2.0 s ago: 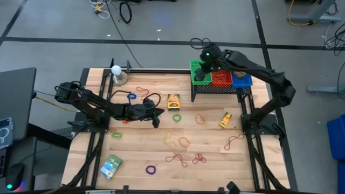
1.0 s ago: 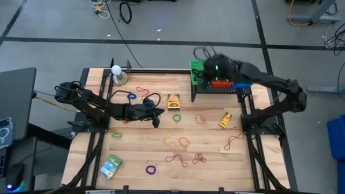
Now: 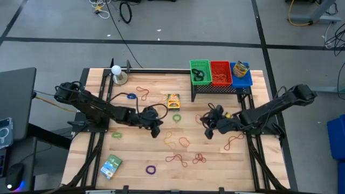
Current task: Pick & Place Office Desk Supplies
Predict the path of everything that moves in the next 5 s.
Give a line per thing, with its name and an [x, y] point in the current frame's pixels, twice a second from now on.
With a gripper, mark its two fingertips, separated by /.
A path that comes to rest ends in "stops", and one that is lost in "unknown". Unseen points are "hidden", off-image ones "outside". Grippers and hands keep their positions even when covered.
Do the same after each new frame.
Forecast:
robot's left gripper: [163, 122]/[163, 122] [164, 130]/[164, 131] [166, 135]/[167, 136] [165, 141]/[166, 142] [159, 138]/[164, 141] [162, 139]/[167, 140] [164, 139]/[164, 139] [169, 134]/[169, 134] [172, 131]/[172, 131] [175, 129]/[175, 129] [176, 129]/[176, 129]
robot's right gripper: [200, 119]/[200, 119] [201, 119]/[201, 118] [201, 119]/[201, 118] [200, 119]/[201, 118] [200, 117]/[201, 116] [201, 117]/[201, 116] [201, 116]/[201, 115] [201, 116]/[201, 115] [196, 120]/[197, 119] [187, 130]/[188, 124] [179, 129]/[180, 124]

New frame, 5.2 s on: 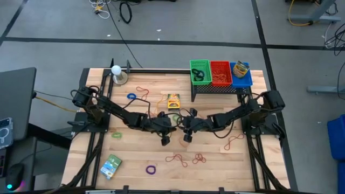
yellow rubber band: hidden hidden [182, 133] [194, 111] [207, 90] [217, 73] [219, 76] stops
robot's left gripper: [176, 129]/[176, 129] [176, 127]/[176, 128] [173, 122]/[173, 125] [173, 120]/[173, 121] [169, 118]/[169, 118] [169, 118]/[169, 118] [169, 117]/[169, 118] [169, 117]/[169, 117] [169, 118]/[169, 118] [167, 122]/[167, 122] [166, 124]/[167, 124]
robot's right gripper: [178, 127]/[179, 122] [178, 126]/[178, 126] [180, 124]/[180, 124] [188, 117]/[188, 117] [203, 86]/[203, 86] [225, 57]/[225, 57] [225, 70]/[226, 69] [222, 66]/[228, 63] [203, 91]/[203, 91] [191, 112]/[191, 111] [190, 112]/[190, 112]

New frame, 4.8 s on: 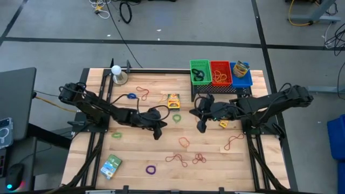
robot's left gripper: [167, 124]/[167, 124] [166, 122]/[166, 124] [165, 123]/[167, 125] [165, 122]/[167, 124] [165, 122]/[167, 125] [167, 122]/[168, 125] [168, 115]/[168, 116] [172, 105]/[173, 110] [174, 105]/[175, 109] [173, 106]/[174, 110] [173, 108]/[173, 108]
robot's right gripper: [190, 112]/[190, 112] [192, 112]/[192, 112] [193, 117]/[193, 117] [196, 117]/[196, 117] [207, 123]/[207, 123] [222, 128]/[223, 126] [215, 131]/[216, 127] [214, 130]/[214, 127] [213, 130]/[214, 127] stops

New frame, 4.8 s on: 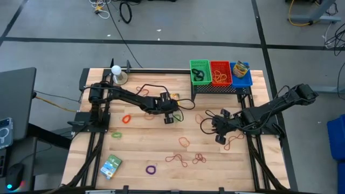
yellow crayon box: [174, 102] [175, 106] [178, 109] [182, 112] [186, 114] [188, 115] [188, 114] [188, 114] [190, 112] stops
robot's left gripper: [173, 107]/[173, 108] [174, 108]/[174, 108] [180, 112]/[180, 112] [185, 114]/[185, 114] [185, 112]/[185, 112] [187, 112]/[187, 112] [186, 110]/[186, 110] [187, 111]/[187, 111] [189, 110]/[189, 110] stops
robot's right gripper: [212, 130]/[213, 127] [208, 129]/[209, 127] [204, 128]/[206, 126] [207, 127]/[208, 125] [208, 123]/[209, 121] [209, 123]/[210, 120] [199, 127]/[201, 121] [190, 124]/[196, 115] [186, 118]/[193, 110] stops

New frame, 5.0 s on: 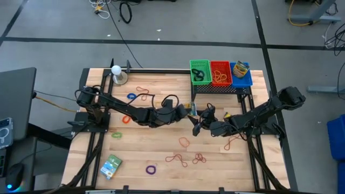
yellow crayon box: [190, 110] [191, 116] [194, 120] [195, 123] [193, 124] stops
robot's left gripper: [190, 110]/[191, 110] [192, 114]/[194, 115] [186, 115]/[188, 118] [182, 120]/[182, 120] [175, 122]/[175, 122] [174, 123]/[174, 123] [173, 125]/[173, 125] [173, 125]/[173, 126] [173, 125]/[173, 126] [173, 126]/[173, 126] [169, 123]/[169, 123]
robot's right gripper: [187, 116]/[192, 110] [188, 116]/[191, 113] [189, 117]/[192, 114] [195, 127]/[196, 124] [191, 127]/[192, 124] [189, 127]/[189, 124] [189, 127]/[189, 124] [191, 130]/[192, 124] [191, 132]/[193, 123] [193, 128]/[195, 118] [194, 124]/[197, 114]

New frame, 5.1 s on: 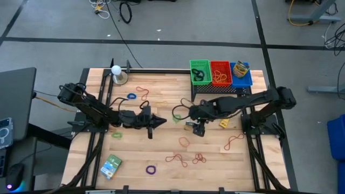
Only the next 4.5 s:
yellow crayon box: [191, 126] [191, 126] [191, 125] [204, 107] [223, 71] [233, 66] [239, 69] [240, 72] [240, 75] [241, 77]
robot's right gripper: [193, 126]/[196, 116] [190, 129]/[193, 120] [192, 127]/[193, 123] [206, 110]/[207, 106] [226, 69]/[229, 66] [234, 62]/[236, 60] [244, 73]/[246, 71] [243, 77]/[245, 74] [240, 76]/[243, 73] [240, 74]/[245, 69]

